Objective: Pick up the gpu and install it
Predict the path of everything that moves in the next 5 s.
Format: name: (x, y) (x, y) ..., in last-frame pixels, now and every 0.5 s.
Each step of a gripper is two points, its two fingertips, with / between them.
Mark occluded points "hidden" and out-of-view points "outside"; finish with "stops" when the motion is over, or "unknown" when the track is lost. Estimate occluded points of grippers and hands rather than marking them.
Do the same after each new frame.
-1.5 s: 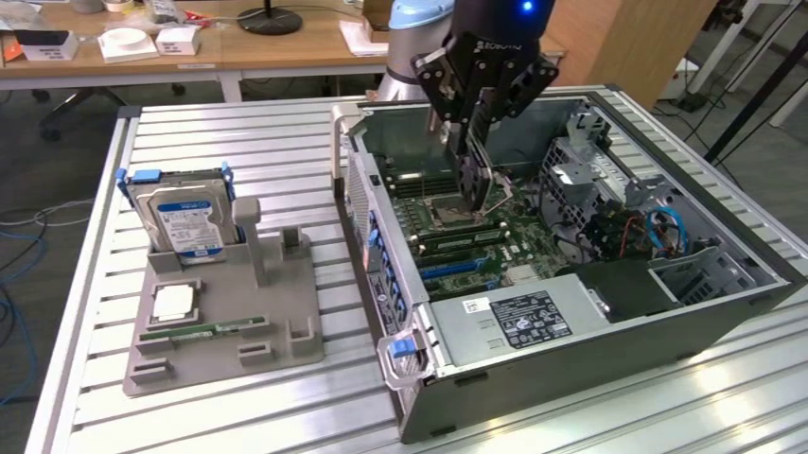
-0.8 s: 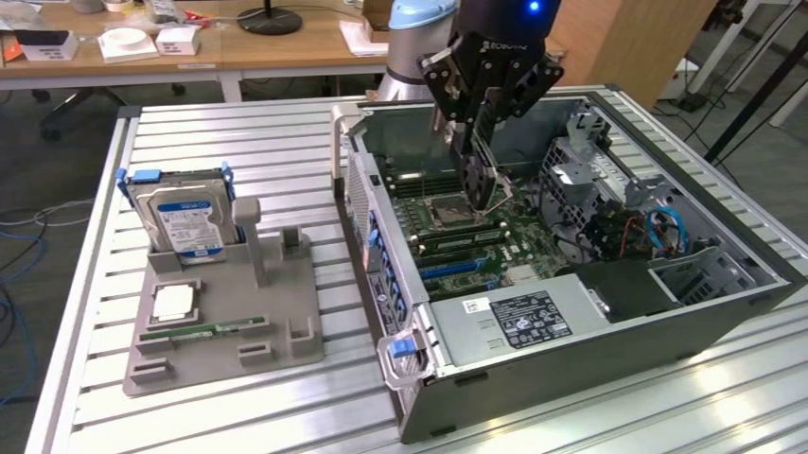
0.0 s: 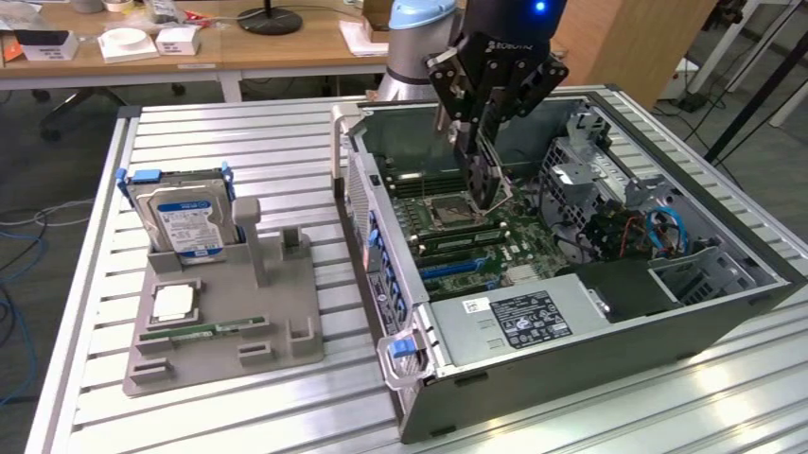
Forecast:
graphics card: (473, 153) (476, 152) (478, 152) (481, 152) (483, 151) (485, 151) (488, 151) (490, 151) (492, 150) stops
gripper: (481, 150)/(466, 151) (483, 150)/(469, 151) (486, 150)/(471, 151) (488, 149)/(473, 150) (490, 149)/(475, 150) (492, 149)/(477, 150) (494, 149)/(480, 150) (496, 149)/(482, 149) (498, 148)/(484, 149) stops

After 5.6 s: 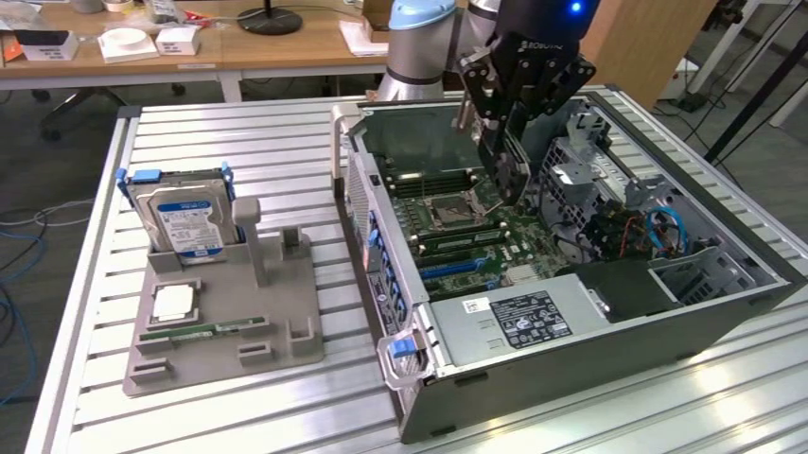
graphics card: (501, 149) (502, 149) (502, 149) (503, 149) (507, 148) (512, 148) (518, 148) (523, 147) (527, 146) stops
gripper: (507, 147)/(492, 148) (508, 147)/(494, 148) (508, 147)/(494, 148) (509, 147)/(494, 148) (512, 147)/(497, 148) (517, 146)/(502, 147) (523, 146)/(509, 147) (529, 145)/(515, 146) (535, 145)/(521, 145) stops

